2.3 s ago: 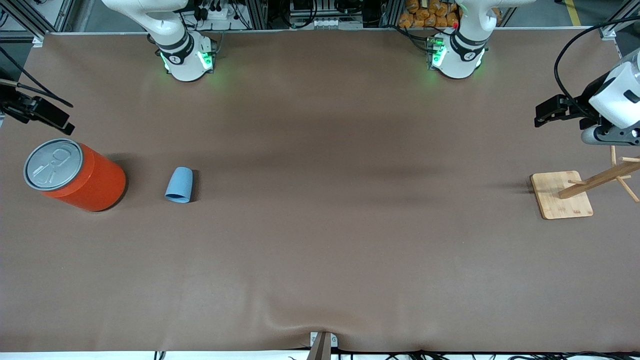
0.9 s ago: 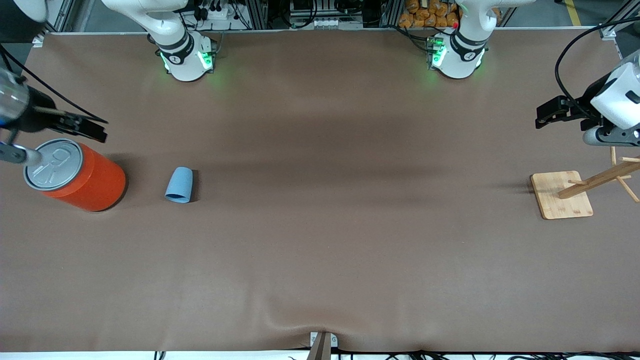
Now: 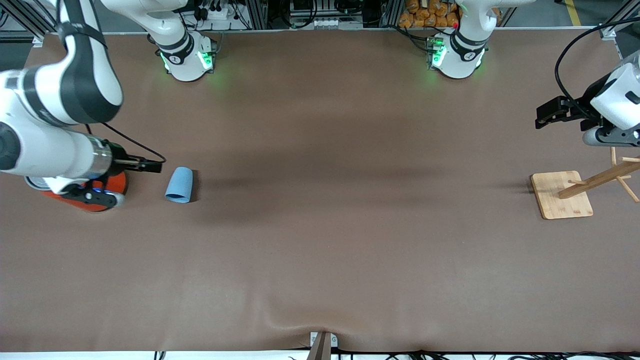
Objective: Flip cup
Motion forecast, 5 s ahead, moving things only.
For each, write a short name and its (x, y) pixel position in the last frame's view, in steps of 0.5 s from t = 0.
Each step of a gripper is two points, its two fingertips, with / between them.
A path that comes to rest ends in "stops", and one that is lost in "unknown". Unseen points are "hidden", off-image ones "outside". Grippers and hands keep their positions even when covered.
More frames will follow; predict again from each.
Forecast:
light blue cup: (179, 185) (179, 185) (179, 185) (179, 185) (179, 185) (178, 180) (201, 177) (235, 175) (269, 170) (303, 160) (324, 156)
robot's right gripper: (126, 160)/(159, 166) (156, 172)/(184, 176) (166, 178)/(192, 181) (162, 182)/(188, 184) (164, 189)/(189, 190) (166, 185)/(187, 185) (177, 180)/(201, 176) (206, 181)/(228, 169) (263, 174)/(281, 155) (295, 171)/(310, 151) (341, 162)/(345, 143)

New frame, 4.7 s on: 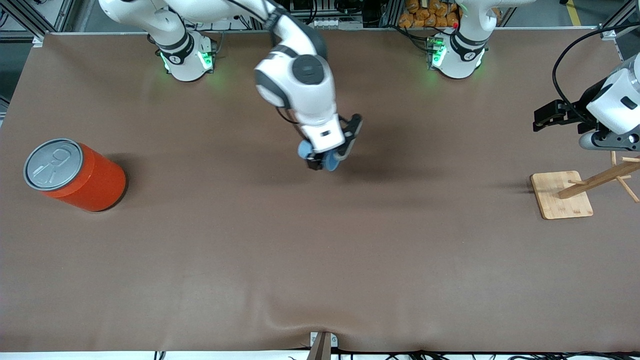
light blue cup: (319, 155) (328, 158) (338, 160) (345, 162) stops
robot's left gripper: (536, 128)/(577, 130) (536, 128)/(577, 130) (536, 129)/(577, 130) (536, 129)/(577, 130) (536, 129)/(577, 130) (535, 129)/(576, 130) (535, 129)/(576, 131) (514, 135)/(550, 136) (443, 158)/(468, 160) (391, 162)/(412, 162) (363, 169)/(382, 165)
robot's right gripper: (320, 167)/(330, 147) (350, 162)/(351, 143) (350, 168)/(351, 151) (351, 174)/(352, 153) (351, 174)/(352, 153) (353, 167)/(353, 146) (348, 149)/(352, 125) (249, 197)/(272, 171) (130, 216)/(170, 202) (67, 193)/(109, 189) (37, 160)/(77, 168)

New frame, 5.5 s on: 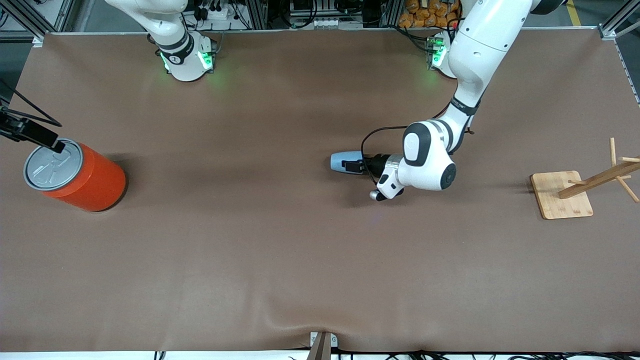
light blue cup: (347, 162) (351, 162) (360, 165) (396, 185) (437, 194) hidden hidden hidden hidden hidden hidden
robot's left gripper: (343, 164)/(361, 160) (341, 161)/(352, 159) (349, 166)/(351, 166) (386, 188)/(387, 187) (425, 199)/(427, 199) (444, 206)/(446, 205) (447, 207)/(448, 207) (447, 209)/(448, 209) (453, 218)/(454, 218) (446, 210)/(447, 209) (440, 208)/(446, 205)
robot's right gripper: (23, 139)/(61, 149) (9, 117)/(46, 127) (6, 116)/(47, 121) (6, 116)/(50, 119) (9, 109)/(53, 110) (11, 108)/(55, 109) (15, 106)/(59, 106) stops

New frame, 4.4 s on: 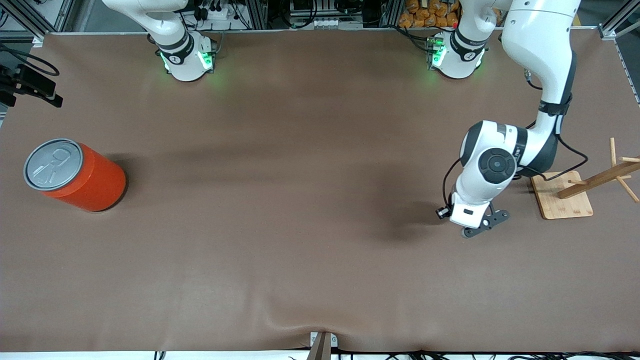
robot's left gripper: (449, 214)/(450, 213) (443, 207)/(444, 206) (440, 213)/(458, 203) (458, 194)/(489, 185) (499, 158)/(535, 156) (523, 147)/(563, 145) (513, 129)/(555, 130) (520, 126)/(563, 128) stops

